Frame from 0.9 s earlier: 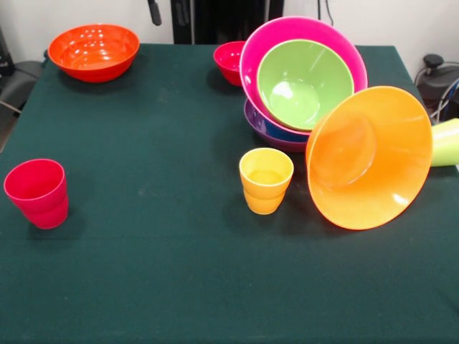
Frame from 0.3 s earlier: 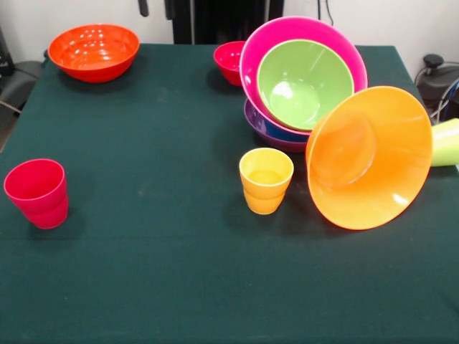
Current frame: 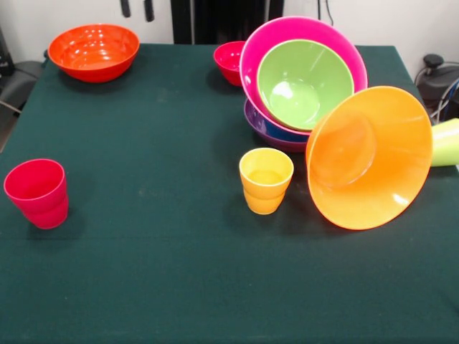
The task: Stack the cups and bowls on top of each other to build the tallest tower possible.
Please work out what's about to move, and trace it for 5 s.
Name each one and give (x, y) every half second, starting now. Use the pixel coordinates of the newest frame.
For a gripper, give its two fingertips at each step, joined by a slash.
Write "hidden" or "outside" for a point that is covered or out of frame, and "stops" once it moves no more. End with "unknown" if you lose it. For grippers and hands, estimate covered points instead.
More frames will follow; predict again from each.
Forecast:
red-orange shallow bowl: (94, 53) (94, 53) (94, 53) (94, 53) (92, 53) (87, 52) (84, 51) (83, 51) (75, 49) (57, 31) (41, 11)
gripper: (145, 20)/(129, 16) (129, 38)/(114, 34) (135, 51)/(120, 48) (141, 60)/(126, 57) (141, 63)/(127, 61) (136, 63)/(122, 60) (131, 63)/(121, 61) (131, 63)/(121, 61) (118, 60)/(112, 59) (84, 36)/(84, 36) outside

